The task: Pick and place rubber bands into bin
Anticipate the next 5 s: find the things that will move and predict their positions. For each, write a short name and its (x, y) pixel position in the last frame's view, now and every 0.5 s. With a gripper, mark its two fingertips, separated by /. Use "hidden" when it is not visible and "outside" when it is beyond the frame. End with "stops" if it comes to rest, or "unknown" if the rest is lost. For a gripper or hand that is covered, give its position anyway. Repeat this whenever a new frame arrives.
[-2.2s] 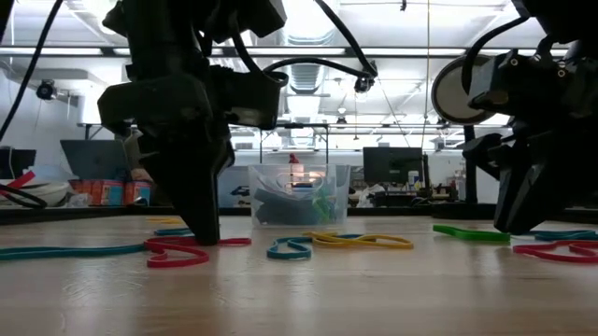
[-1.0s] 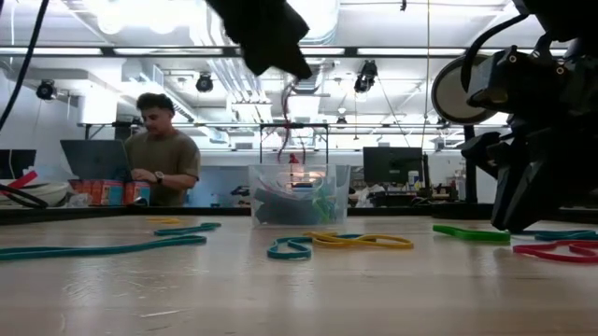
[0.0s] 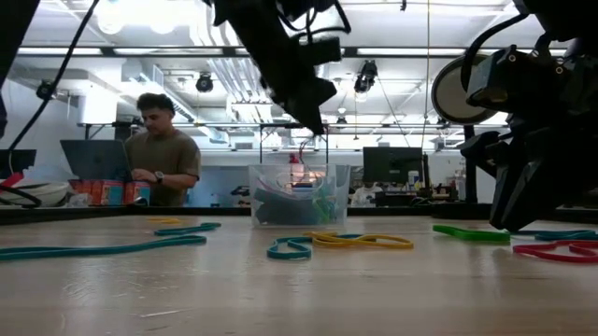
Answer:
red rubber band: (303, 162) (305, 165) (299, 185) stops
green rubber band: (471, 233) (471, 233) (471, 233) (471, 233) (472, 234) (453, 221) (380, 156) (318, 106) (308, 116) (297, 130) (291, 159)
robot's left gripper: (319, 133)/(319, 133) (316, 146)/(316, 147) (308, 145)/(315, 149) (315, 104)/(322, 104) outside outside outside outside outside (242, 13)/(243, 23) (246, 16)/(247, 25)
robot's right gripper: (505, 227)/(497, 226) (504, 227)/(496, 226) (504, 227)/(496, 226) (496, 227)/(489, 226) (502, 256)/(495, 253) (491, 246)/(491, 246) (411, 155)/(411, 155) (332, 109)/(332, 109) (313, 124)/(313, 124) (305, 126)/(305, 126) (293, 157)/(293, 157)

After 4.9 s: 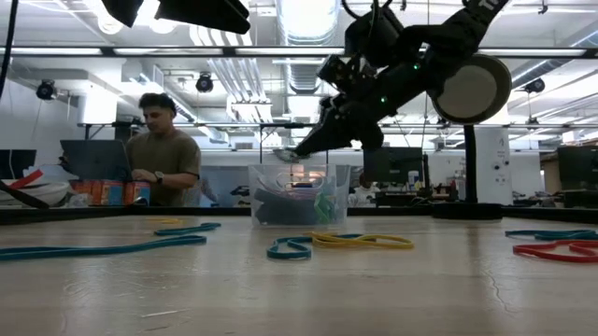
green rubber band: (291, 155) (292, 177) (292, 190) stops
long teal rubber band: (101, 248) (101, 248) (101, 248) (101, 248) (101, 248) (101, 248) (106, 246) (113, 242) (159, 225) (241, 180) (274, 134)
robot's left gripper: (245, 15)/(246, 25) (245, 17)/(246, 26) (247, 32)/(245, 39) (222, 127)/(220, 127) (202, 187)/(199, 190) (195, 223)/(190, 226) (193, 242)/(188, 244) (190, 241)/(190, 241) (238, 183)/(238, 183) (272, 116)/(272, 116) (288, 60)/(288, 60)
robot's right gripper: (297, 151)/(297, 151) (292, 170)/(291, 169) (296, 141)/(293, 138) (406, 145)/(391, 147) (468, 161)/(451, 164) (469, 159)/(455, 161) (469, 159)/(455, 161) (469, 159)/(455, 161) (469, 159)/(455, 161) (455, 163)/(443, 163) (455, 163)/(442, 163)

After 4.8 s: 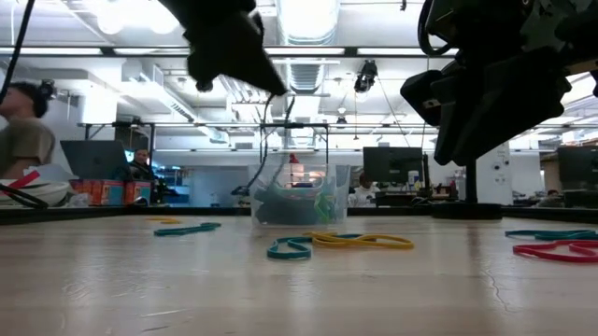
long teal rubber band: (269, 152) (280, 113) (284, 134) (289, 159) (290, 173) (291, 183) (292, 192) stops
yellow rubber band: (359, 241) (359, 241) (359, 241) (359, 241) (359, 241) (359, 241) (359, 241) (359, 241) (360, 241) (361, 241) (361, 228)
robot's left gripper: (281, 92)/(281, 92) (296, 53)/(296, 53) (298, 96)/(298, 96) (294, 128)/(294, 128) (293, 137)/(293, 139) (295, 115)/(296, 116) (272, 31)/(274, 33) outside outside outside outside
robot's right gripper: (455, 163)/(442, 163) (454, 162)/(441, 162) (454, 162)/(441, 162) (453, 161)/(441, 161) (452, 160)/(440, 160) (435, 159)/(421, 159) (409, 214)/(399, 211) (393, 210)/(387, 209) (392, 244)/(386, 241) (394, 246)/(393, 246) (383, 206)/(383, 206)

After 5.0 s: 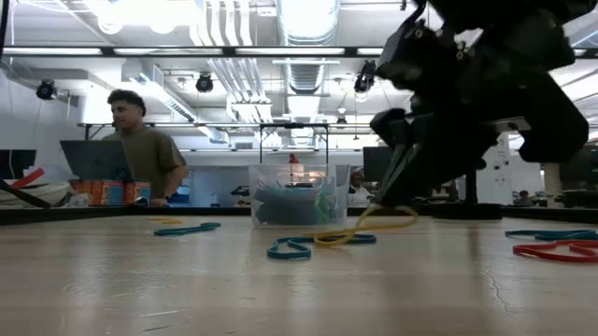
yellow rubber band: (361, 227) (351, 171) (324, 125) (303, 119) (298, 147) (302, 173) (306, 186) stops
robot's left gripper: outside outside outside outside outside outside outside outside (250, 17)/(253, 17) (221, 82)/(224, 80) (201, 151)/(208, 151)
robot's right gripper: (383, 203)/(383, 203) (363, 113)/(363, 113) (332, 59)/(332, 59) (310, 58)/(310, 58) (300, 92)/(300, 92) (291, 144)/(291, 144) (293, 152)/(294, 152) (317, 119)/(313, 118) (406, 139)/(393, 141) (420, 156)/(406, 156) (433, 194)/(417, 193)

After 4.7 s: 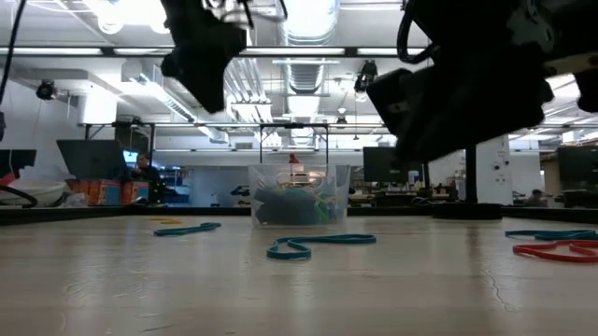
yellow rubber band: (165, 220) (165, 220) (165, 220) (165, 220) (165, 220) (165, 220) (165, 220) (166, 221) (173, 212) (186, 196) (215, 175)
robot's left gripper: (216, 112)/(222, 110) (196, 171)/(202, 173) (180, 197)/(186, 200) (170, 213)/(177, 215) (171, 218)/(177, 220) (171, 221)/(178, 223) (165, 234)/(171, 235) (168, 236)/(169, 236) (185, 210)/(185, 210) (201, 165)/(201, 165) (230, 134)/(230, 134)
robot's right gripper: (417, 156)/(401, 157) (443, 194)/(426, 194) (455, 196)/(437, 195) (452, 192)/(434, 192) stops

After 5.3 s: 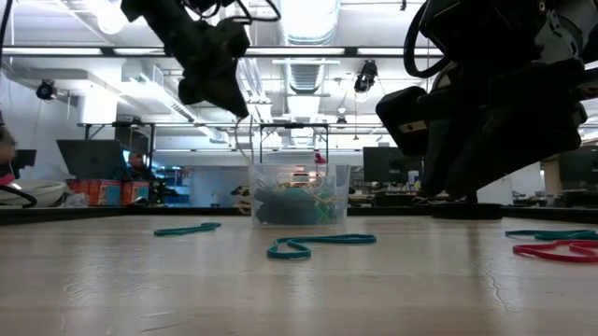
yellow rubber band: (244, 164) (262, 142) (276, 134) (289, 135) (308, 133) (289, 161) (292, 183) (295, 188) stops
robot's left gripper: (247, 117)/(247, 117) (274, 99)/(274, 99) (297, 94)/(297, 94) (301, 98)/(301, 98) (304, 91)/(304, 91) (294, 128)/(294, 128) (285, 149)/(289, 147) (283, 105)/(286, 101) (254, 38)/(256, 30) (244, 5)/outside (243, 6)/outside
robot's right gripper: (447, 192)/(431, 192) (447, 193)/(431, 192) (449, 196)/(433, 195) (451, 199)/(435, 198) (455, 204)/(438, 203) (455, 204)/(438, 203) (454, 203)/(437, 202) (467, 243)/(454, 239) (496, 230)/(482, 227) (540, 233)/(524, 231) (540, 210)/(522, 210)

